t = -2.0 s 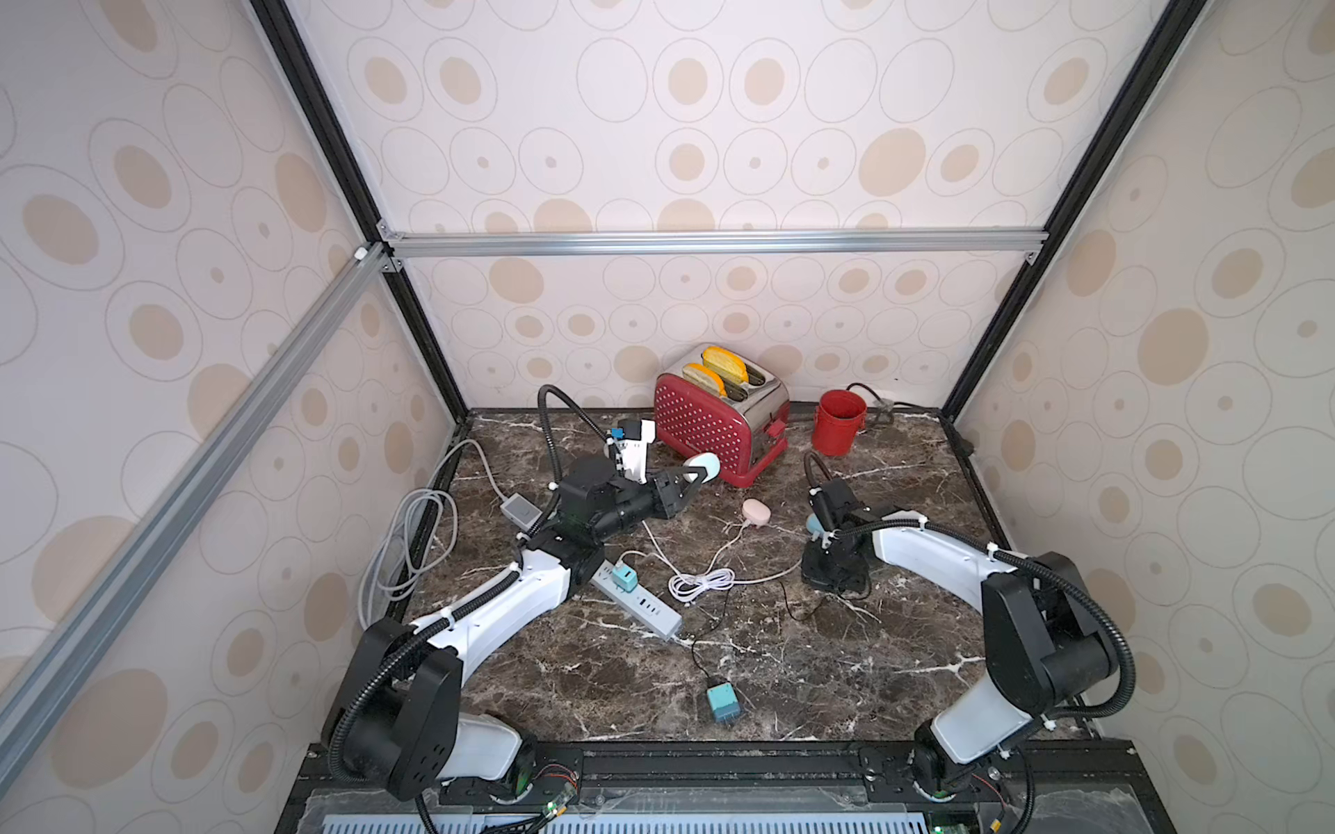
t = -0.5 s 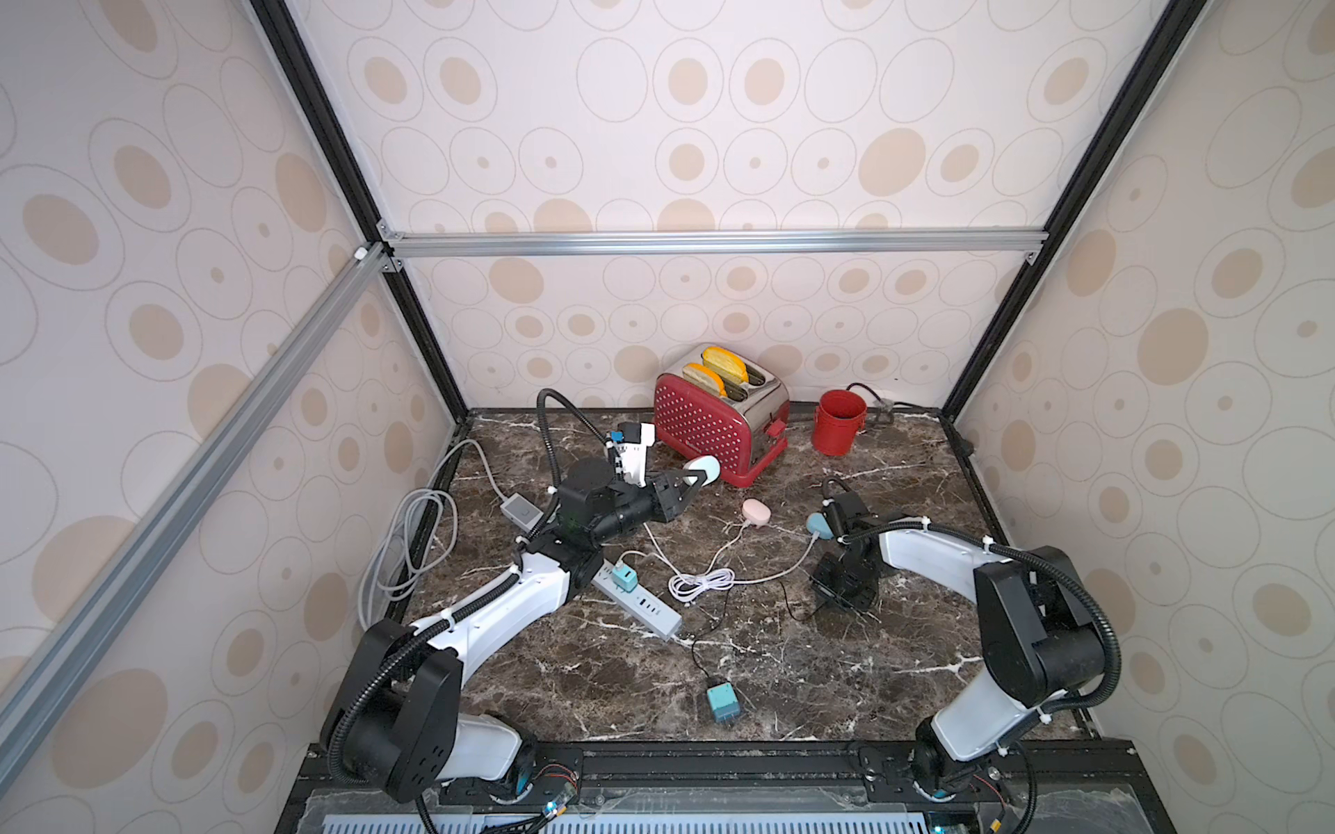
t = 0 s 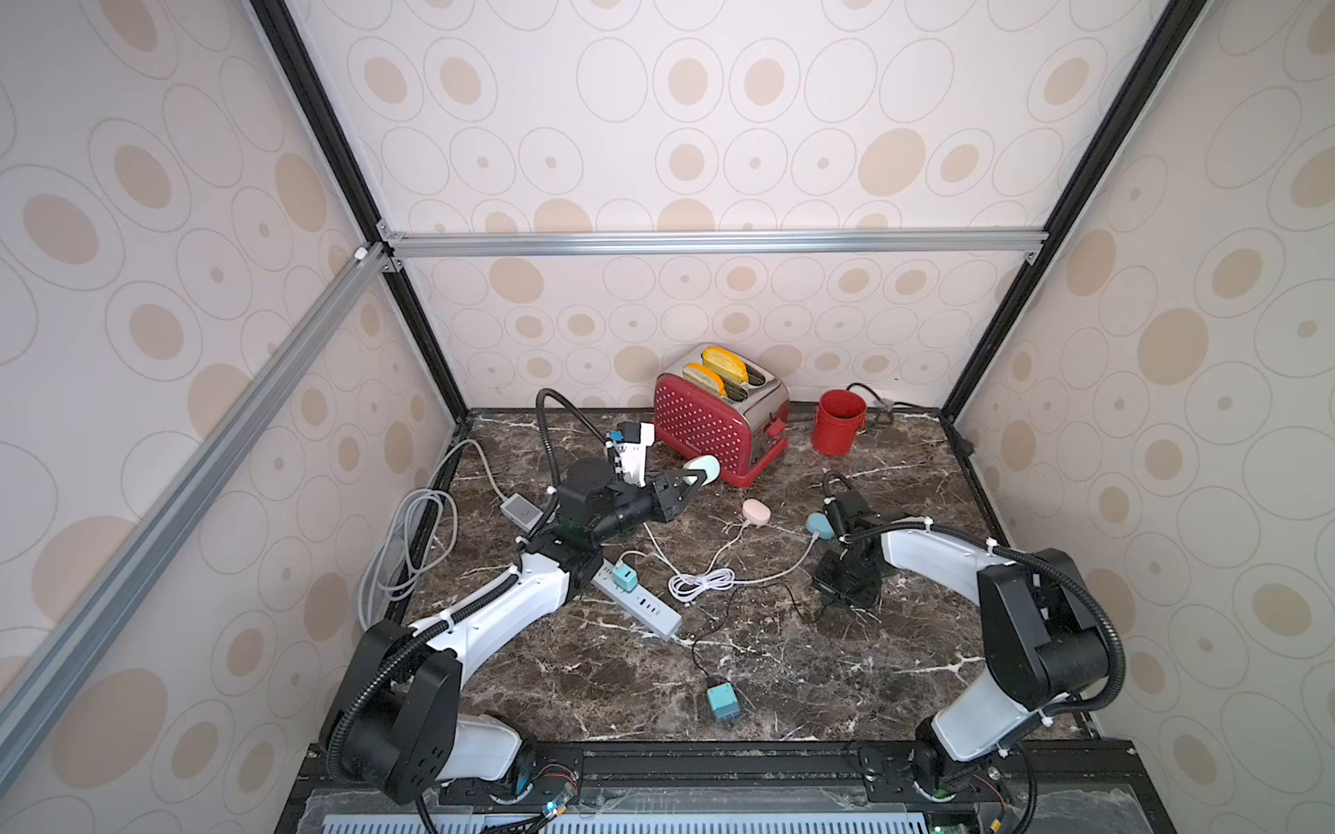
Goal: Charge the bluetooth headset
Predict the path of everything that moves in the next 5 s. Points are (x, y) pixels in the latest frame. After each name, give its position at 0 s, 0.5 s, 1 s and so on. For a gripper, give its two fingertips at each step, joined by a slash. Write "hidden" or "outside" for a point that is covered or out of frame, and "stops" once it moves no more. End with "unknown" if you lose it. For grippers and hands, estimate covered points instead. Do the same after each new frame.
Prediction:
thin black charging cable: (732, 603) (719, 597) (705, 591) (695, 581) stops
robot's right gripper: (826, 600)/(827, 601) (773, 538)/(773, 538) (741, 523)/(742, 522) (714, 501)/(715, 501) (723, 489)/(723, 489) (719, 492)/(719, 492) (718, 489)/(718, 489) (713, 489)/(713, 489) (714, 491)/(714, 491) stops

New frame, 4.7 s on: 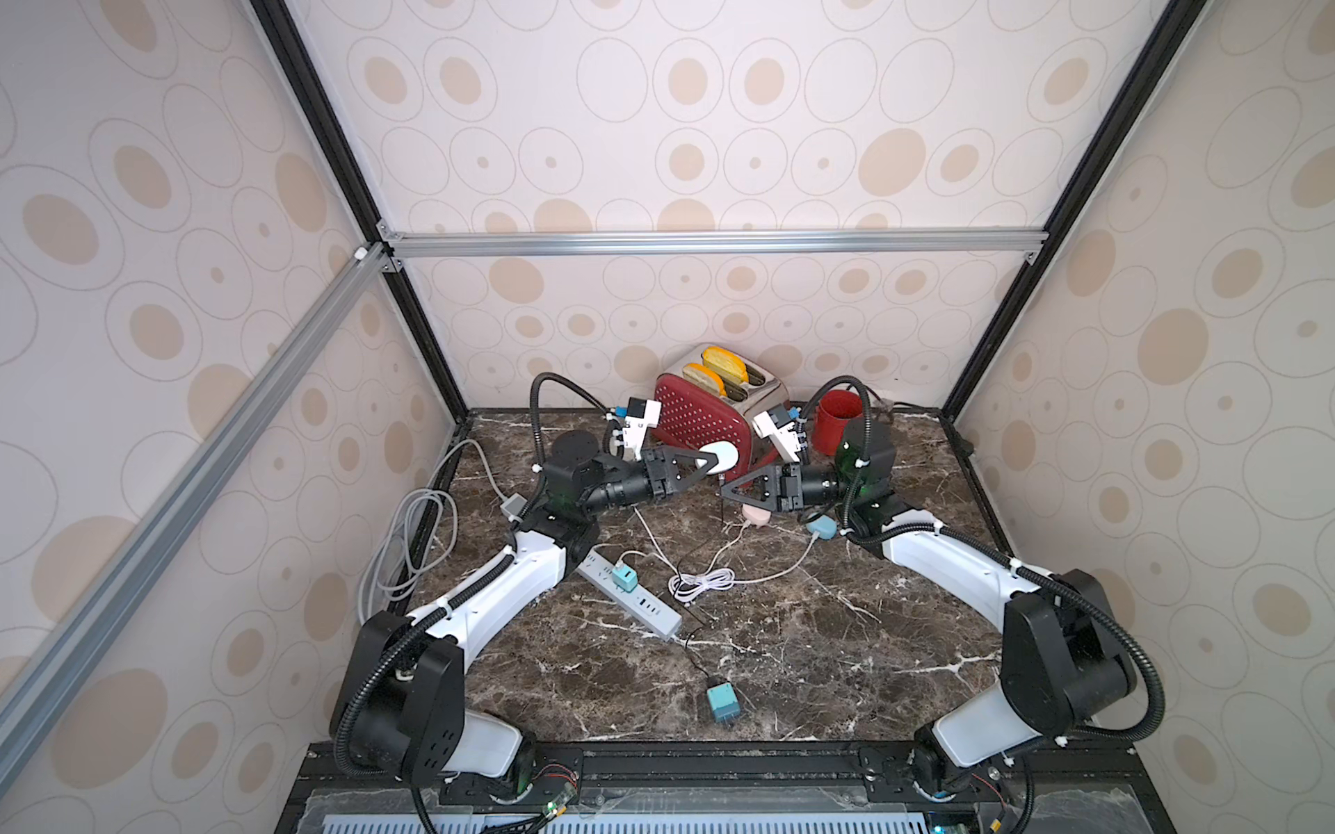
thin black charging cable: (688, 573) (688, 573) (688, 573) (688, 573) (688, 573) (688, 573) (695, 578) (698, 578) (704, 578) (713, 579) (736, 585)
robot's left gripper: (710, 463)/(714, 459) (710, 463)/(714, 459) (711, 463)/(714, 459) (711, 464)/(715, 460) (712, 466)/(715, 461) (714, 465)/(717, 461) (715, 476)/(719, 473) (719, 469)/(723, 467) (722, 473)/(727, 471) (724, 475)/(729, 475) (729, 489)/(734, 489)
robot's right gripper: (722, 497)/(722, 497) (721, 496)/(721, 496) (719, 495)/(719, 495) (719, 496)/(719, 496) (722, 495)/(722, 495) (720, 495)/(719, 495) (726, 503)/(725, 503) (726, 495)/(726, 495) (732, 496)/(731, 496) (735, 495)/(735, 495) (749, 489)/(749, 489)

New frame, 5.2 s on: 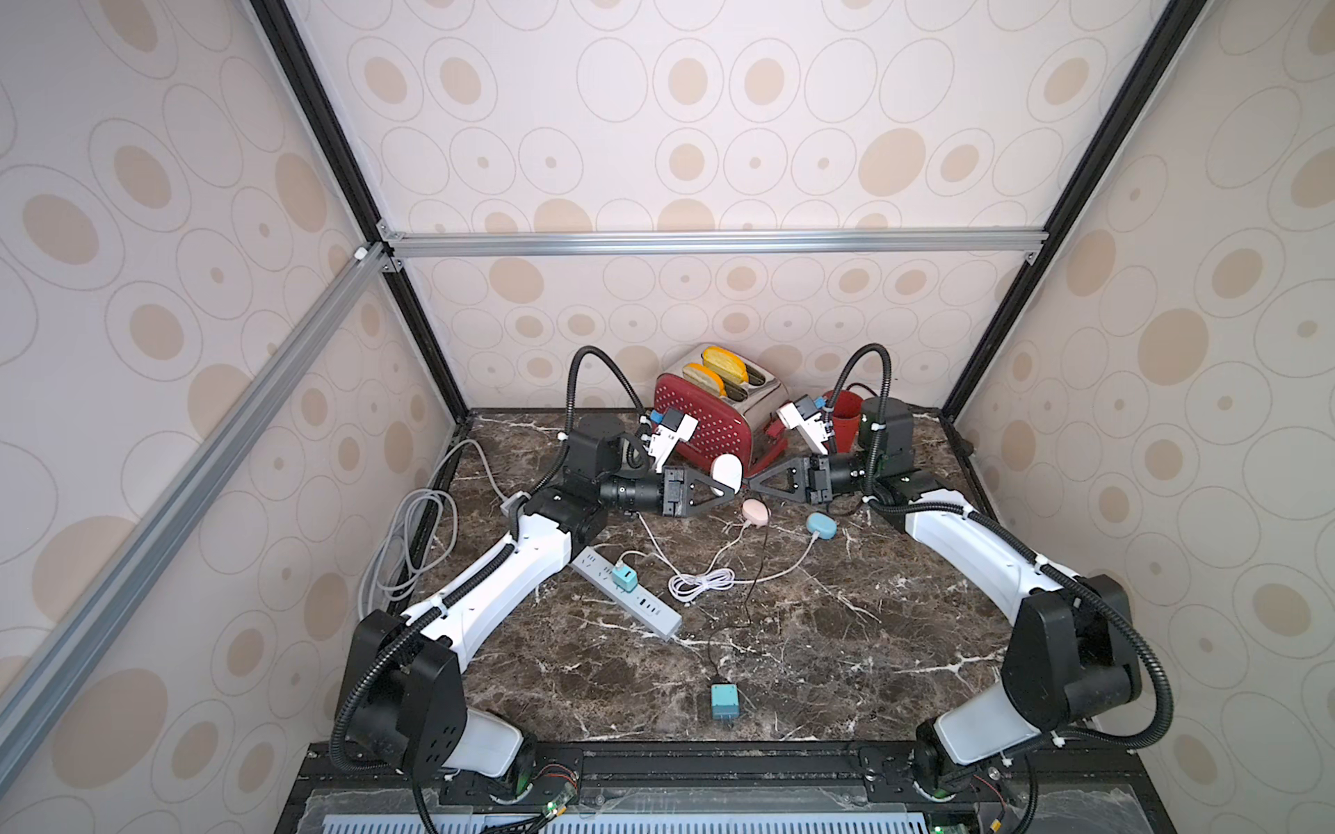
mint green earbud case: (726, 473) (722, 465) (713, 538) stops
thin black charging cable: (749, 588) (757, 588) (762, 589) (776, 596) (789, 609) stops
robot's left gripper: (729, 497)/(734, 497) (728, 483)/(736, 481) (715, 479)/(724, 477) (694, 506)/(723, 520) (695, 506)/(711, 535) (702, 515)/(692, 545) (714, 517)/(695, 542) (719, 526)/(699, 550) (717, 532)/(700, 550) (714, 535)/(702, 549) (721, 523)/(704, 549)
robot's right gripper: (750, 486)/(750, 486) (741, 489)/(741, 489) (744, 483)/(744, 483) (772, 502)/(772, 502) (785, 520)/(785, 520) stops

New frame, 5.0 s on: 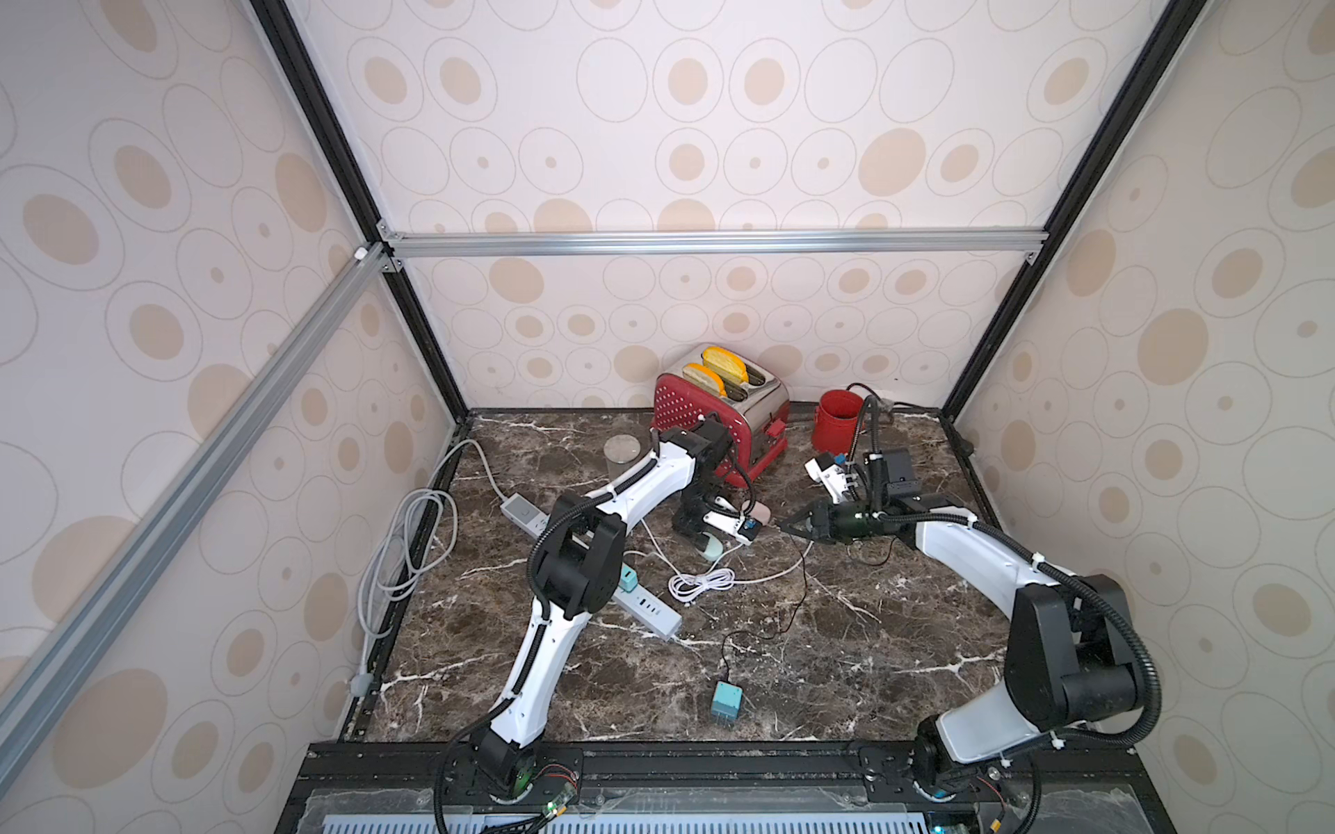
mint green earbud case: (711, 546) (714, 546) (716, 545) (718, 525) (717, 490) (717, 481) (721, 484) stops
robot's left gripper: (721, 523)/(704, 549) (719, 537)/(703, 557) (719, 536)/(705, 554) (723, 524)/(715, 540) (711, 464)/(721, 481) (708, 473)/(724, 484) (714, 479)/(729, 489) stops
robot's right gripper: (783, 525)/(784, 525) (784, 524)/(784, 524) (784, 524)/(784, 524) (784, 524)/(784, 524) (765, 525)/(765, 525) (747, 516)/(747, 516) stops

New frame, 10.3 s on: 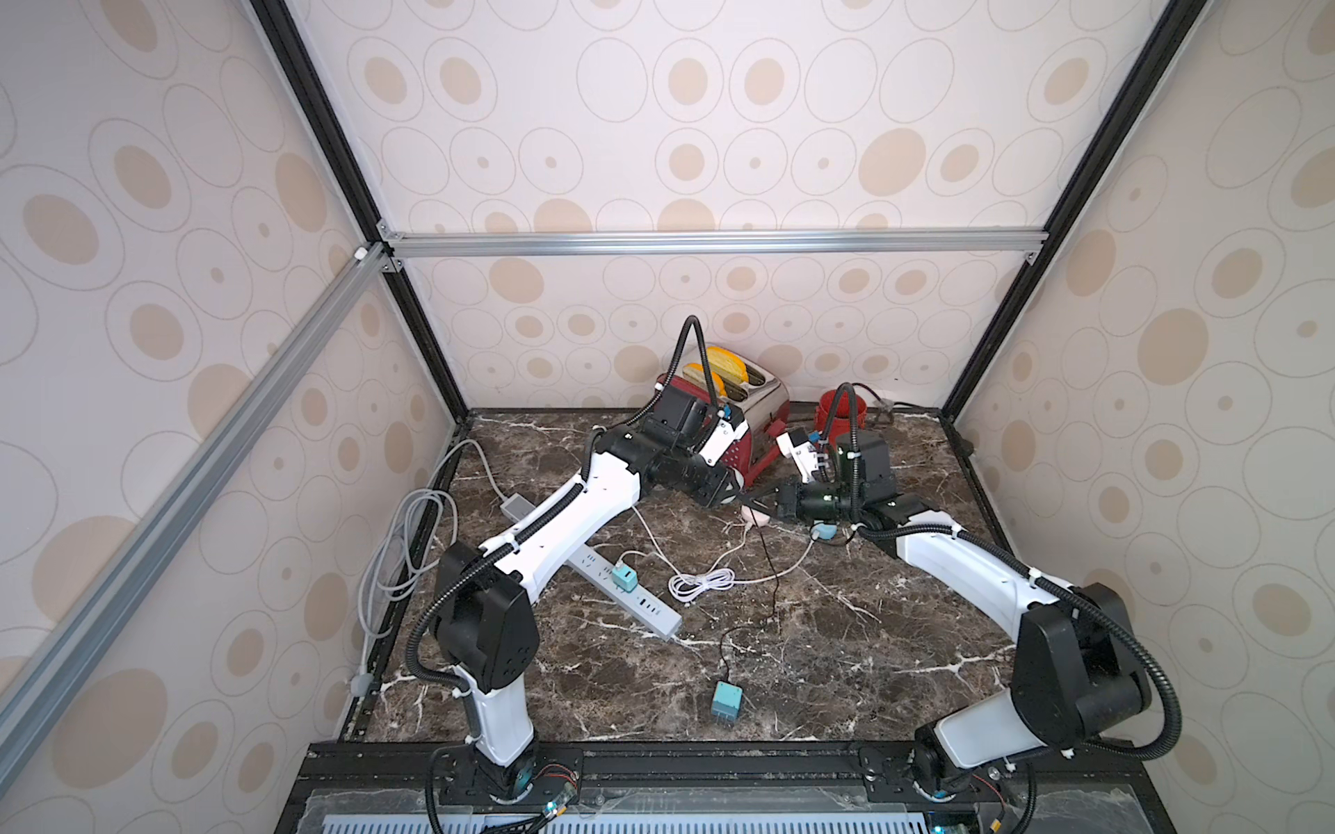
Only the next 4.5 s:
mint green earbud case: (728, 486) (728, 490) (722, 493) (711, 502) stops
robot's left gripper: (722, 480)/(738, 491) (720, 475)/(736, 485) (715, 482)/(732, 494) (706, 483)/(723, 493) (699, 502)/(715, 511) (699, 503)/(718, 512) (661, 467)/(697, 481) (596, 553)/(634, 566) (604, 562)/(640, 573) (610, 566)/(645, 577)
robot's right gripper: (743, 499)/(743, 499) (740, 493)/(740, 493) (761, 508)/(775, 508) (790, 551)/(810, 549) (792, 562)/(816, 564) (791, 567)/(820, 570) (765, 623)/(791, 629) (736, 672)/(770, 683) (709, 684)/(748, 697) (707, 688)/(739, 700)

